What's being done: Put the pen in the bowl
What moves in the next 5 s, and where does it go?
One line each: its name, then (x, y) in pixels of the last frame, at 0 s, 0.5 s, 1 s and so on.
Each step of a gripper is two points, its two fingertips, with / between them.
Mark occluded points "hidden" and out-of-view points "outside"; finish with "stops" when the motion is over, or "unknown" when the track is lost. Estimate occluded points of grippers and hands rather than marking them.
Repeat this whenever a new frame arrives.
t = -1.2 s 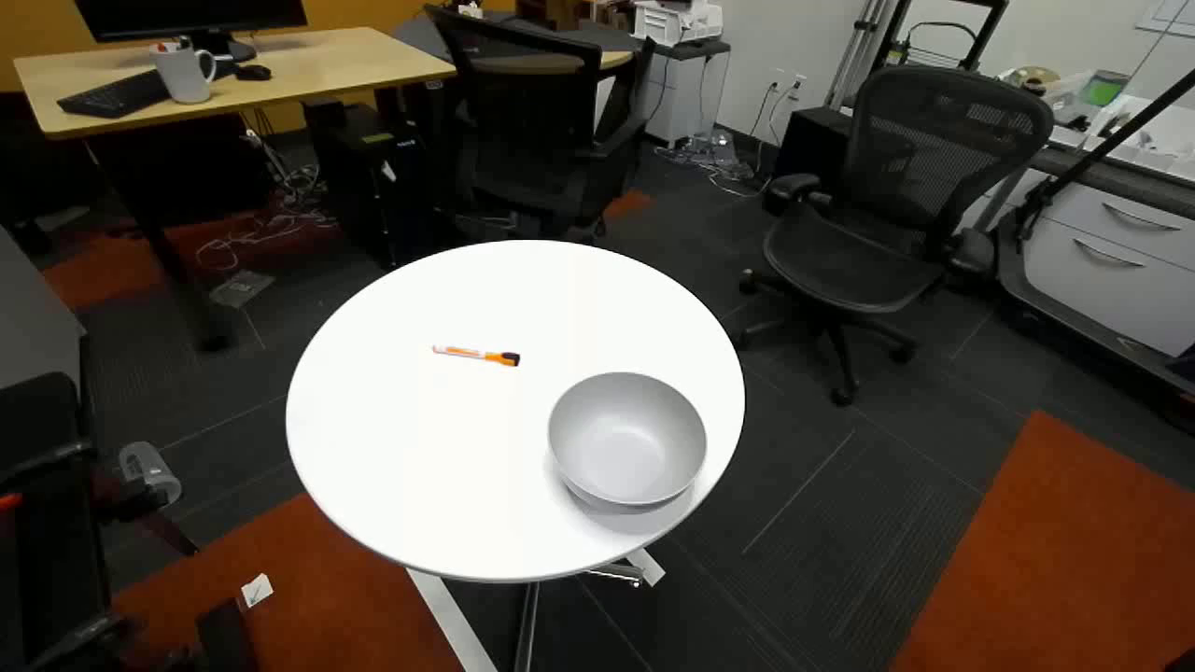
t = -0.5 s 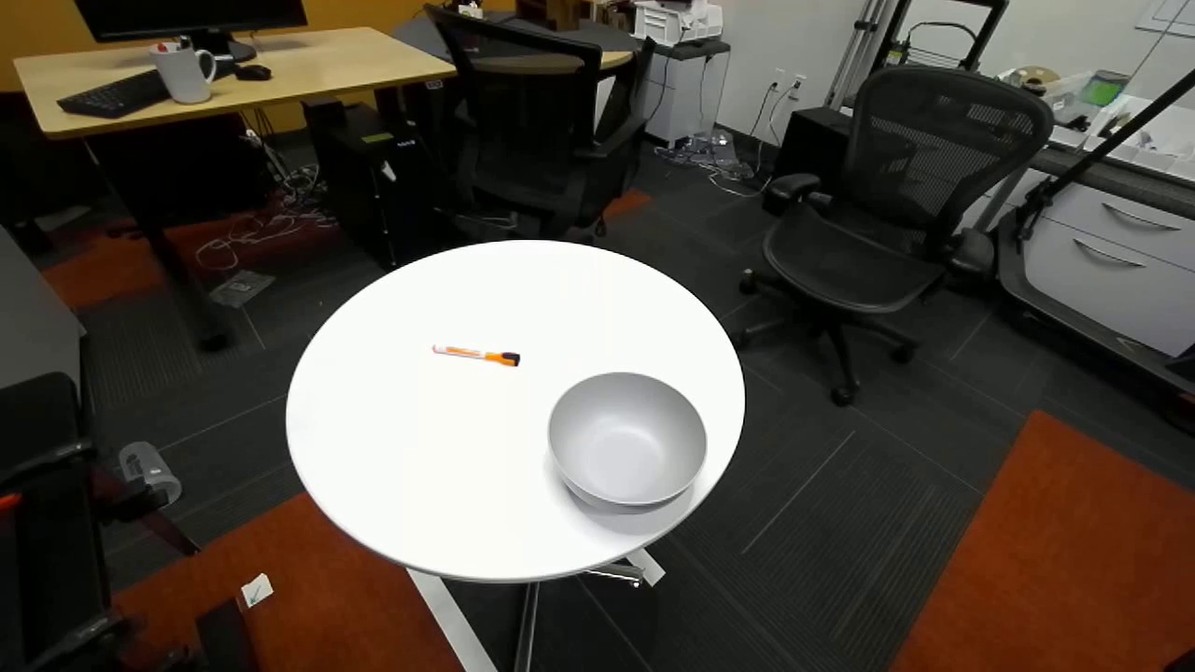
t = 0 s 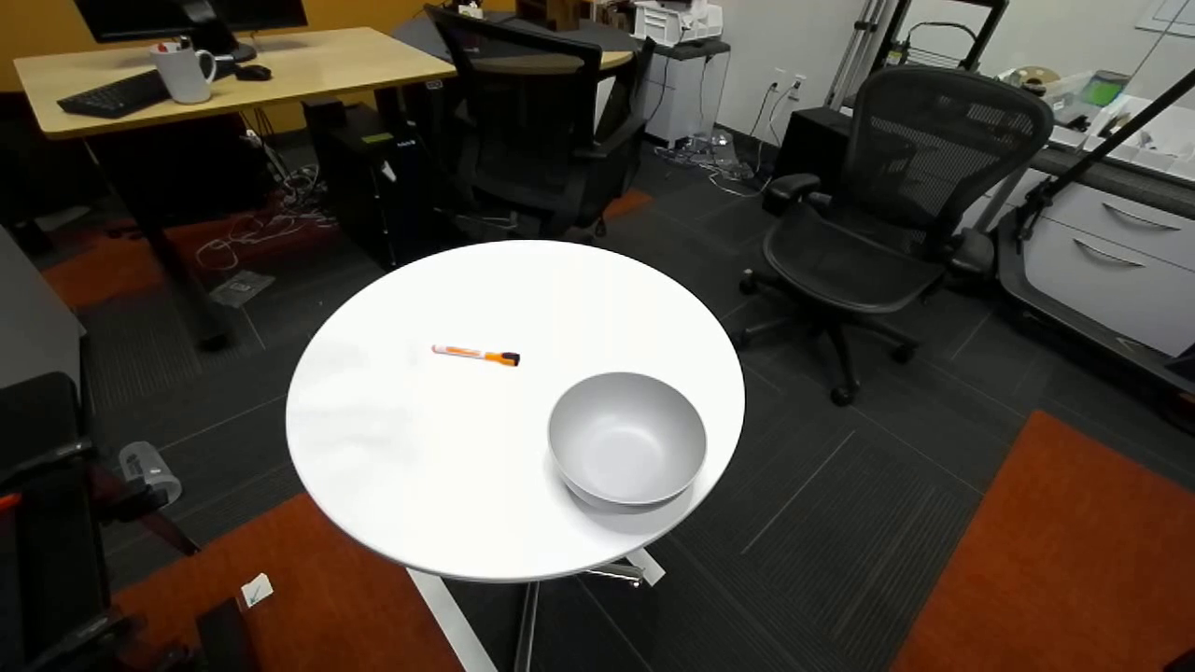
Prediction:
orange pen with black cap: (476, 355) (476, 355) (476, 355) (476, 355) (476, 355) (476, 355) (476, 355) (483, 347) (493, 330) (507, 313) (543, 334)
gripper: (233, 47)/(221, 14) (357, 188)/(355, 142) (415, 267)/(430, 220) (449, 311)/(468, 267) (455, 338)/(479, 298) (459, 345)/(484, 306) (457, 354)/(479, 320) (468, 347)/(476, 336) (478, 336)/(481, 330) (487, 306)/(492, 300) (516, 332)/(522, 325)

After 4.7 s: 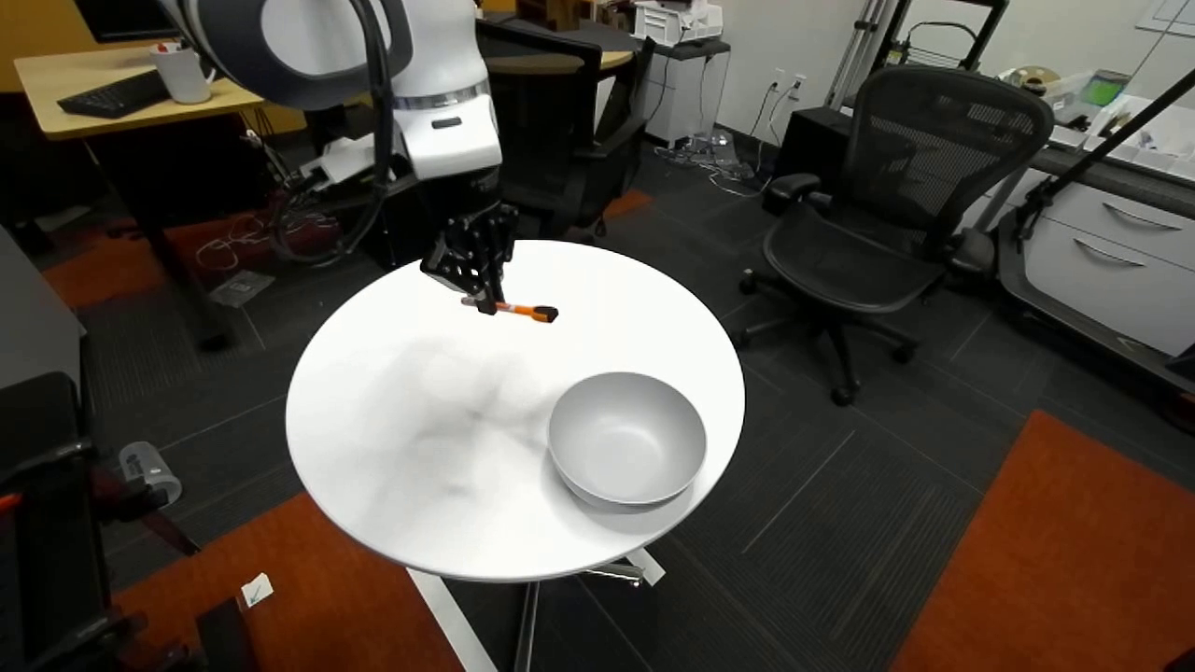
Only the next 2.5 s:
orange pen with black cap: (512, 308) (558, 347) (605, 386) (639, 384) (649, 408) (631, 450)
gripper: (492, 309)/(497, 304) (530, 350)/(536, 343) (572, 383)/(579, 375) (623, 377)/(629, 369) (634, 388)/(639, 381) (632, 405)/(655, 374)

